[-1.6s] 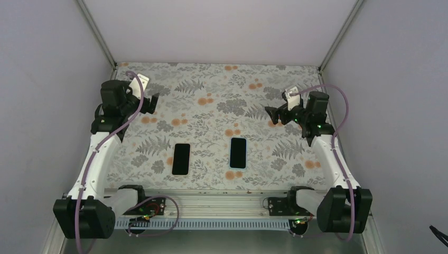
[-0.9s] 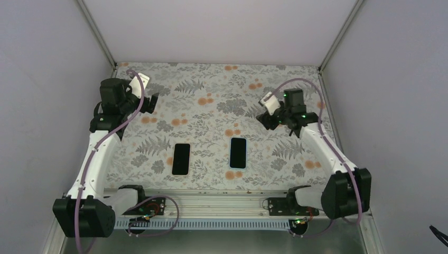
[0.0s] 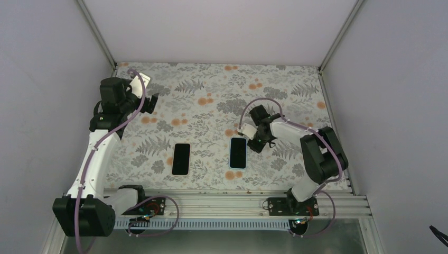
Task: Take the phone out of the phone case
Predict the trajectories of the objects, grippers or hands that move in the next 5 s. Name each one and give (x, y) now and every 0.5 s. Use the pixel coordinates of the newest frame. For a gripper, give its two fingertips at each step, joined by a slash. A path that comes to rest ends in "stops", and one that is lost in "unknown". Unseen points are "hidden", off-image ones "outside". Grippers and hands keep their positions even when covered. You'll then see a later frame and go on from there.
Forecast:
black phone: (238, 153) (233, 154) (228, 156) (228, 156) (228, 156) (228, 155) (228, 154) (228, 151) (218, 132) (210, 123) (203, 120)
light blue phone case: (238, 153) (233, 154) (228, 156) (228, 156) (228, 156) (228, 155) (228, 154) (228, 151) (218, 132) (210, 123) (203, 120)
robot's left gripper: (135, 82)/(158, 94) (135, 83)/(158, 96) (132, 86)/(155, 98) (136, 88)/(158, 101) (138, 90)/(160, 102) (140, 91)/(161, 103) (149, 98)/(168, 110) (171, 115)/(182, 125) (181, 118)/(189, 122) (185, 110)/(192, 114) (188, 112)/(193, 115)
robot's right gripper: (252, 148)/(252, 147) (240, 143)/(241, 143) (220, 144)/(221, 141) (228, 158)/(230, 139) (227, 164)/(231, 146) (228, 164)/(231, 145) (227, 162)/(230, 146) (227, 158)/(229, 142) (216, 135)/(220, 118) (204, 124)/(208, 107) (198, 122)/(203, 105)

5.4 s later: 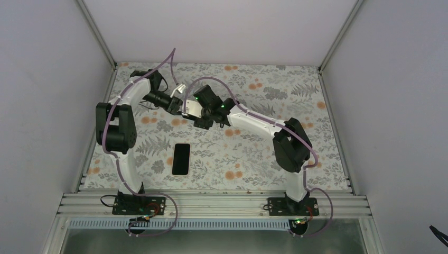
black phone: (199, 117) (199, 119) (195, 112) (198, 114) (197, 116) (197, 116) (197, 114) (199, 113) (201, 114) (203, 120) (205, 125)
light blue phone case: (199, 117) (199, 119) (195, 112) (198, 113) (197, 116) (197, 115) (198, 114) (200, 112) (202, 113) (204, 119) (205, 124)
robot's left gripper: (189, 113)/(191, 114) (191, 115)/(191, 116) (183, 113)/(184, 115) (186, 116)/(187, 118) (187, 117)/(187, 119) (187, 116)/(187, 119) (187, 115)/(188, 118) (189, 114)/(190, 117) (191, 113)/(192, 116) (191, 112)/(192, 115) (193, 124)/(193, 126)
robot's right gripper: (197, 122)/(201, 105) (196, 125)/(201, 104) (224, 125)/(228, 101) (219, 126)/(225, 106) (217, 116)/(224, 97) (218, 114)/(226, 96) (219, 112)/(228, 94) (220, 110)/(229, 91) (223, 109)/(230, 89) (223, 106)/(231, 86) (231, 90)/(242, 69)

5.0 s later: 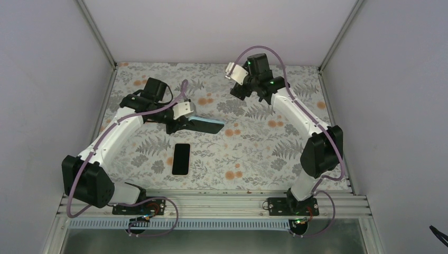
robot's right gripper: (231, 90)/(242, 69) (233, 113)/(238, 90) (226, 129)/(228, 108) (225, 125)/(228, 104) (224, 122)/(228, 102) (222, 118)/(227, 97) (225, 125)/(227, 104) (224, 126)/(226, 106) (223, 127)/(225, 107) (223, 127)/(225, 107) (220, 128)/(222, 109)

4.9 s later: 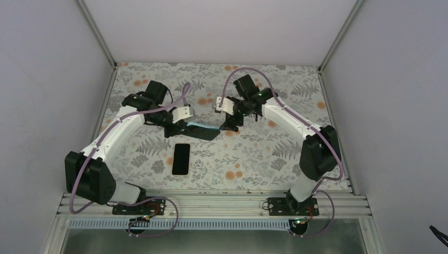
black phone: (201, 131) (201, 131) (200, 132) (201, 125) (212, 111) (222, 81) (225, 74) (225, 73) (224, 71) (223, 69) (220, 67)
light blue phone case: (202, 131) (201, 131) (201, 131) (201, 125) (213, 111) (223, 81) (225, 74) (225, 73) (225, 71) (223, 69) (221, 68)
robot's left gripper: (192, 130)/(192, 132) (190, 133)/(190, 135) (190, 131)/(190, 133) (192, 114)/(194, 121) (188, 78)/(197, 100) (220, 88)/(229, 108) (223, 75)/(237, 91) (221, 75)/(235, 90) (219, 76)/(231, 90) (216, 74)/(227, 86) (214, 75)/(221, 82)
robot's right gripper: (221, 128)/(223, 110) (211, 136)/(211, 117) (205, 136)/(203, 124) (208, 128)/(208, 127) (219, 120)/(219, 119) (233, 80)/(234, 80) (229, 82)/(230, 82) (229, 81)/(230, 81) (227, 81)/(228, 81) (226, 79)/(227, 79) (223, 77)/(223, 77)

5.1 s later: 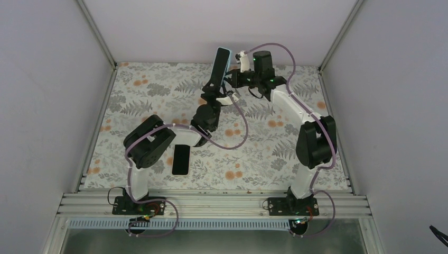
black phone: (220, 67) (221, 66) (206, 69) (182, 91) (161, 125) (160, 129) stops
light blue phone case: (221, 67) (223, 67) (248, 74) (256, 97) (245, 134) (243, 138) (242, 142) stops
robot's left gripper: (214, 75)/(221, 81) (218, 76)/(219, 77) (204, 80)/(206, 81) (170, 104)/(171, 105) (158, 132)/(158, 133) (158, 127)/(161, 140) (173, 117)/(178, 138) (183, 121)/(183, 121) (187, 138)/(187, 139) stops
robot's right gripper: (222, 77)/(223, 77) (223, 76)/(224, 76) (249, 80)/(250, 80) (257, 103)/(258, 103) (251, 140)/(252, 140) (250, 140)/(255, 139) (246, 126)/(254, 117) (211, 154)/(211, 154) (185, 172)/(185, 172) (181, 180)/(181, 179) (183, 176)/(183, 175)

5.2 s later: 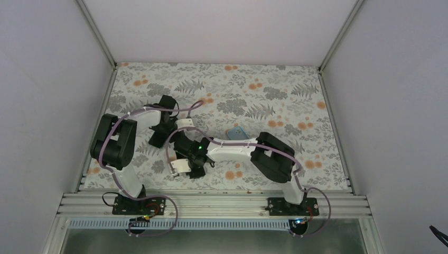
black phone with pale rim: (182, 157) (190, 148) (194, 146) (196, 145) (196, 145) (195, 143) (195, 142) (195, 142) (195, 142) (195, 142) (202, 131)
robot's left gripper: (184, 139)/(184, 139) (177, 138)/(177, 139) (174, 140)/(178, 150) (163, 123)/(172, 138) (154, 113)/(165, 129) (161, 110)/(171, 123) (166, 108)/(174, 118) (159, 104)/(167, 113) (157, 105)/(164, 114) (159, 108)/(164, 116) (165, 114)/(168, 115)
robot's right gripper: (189, 172)/(189, 172) (207, 158)/(207, 157) (210, 149)/(209, 128) (208, 153)/(205, 133) (203, 153)/(199, 134) (204, 149)/(203, 137) (204, 151)/(201, 132) (204, 150)/(201, 132) (205, 149)/(201, 131) (205, 148)/(202, 133) (199, 135)/(199, 117)

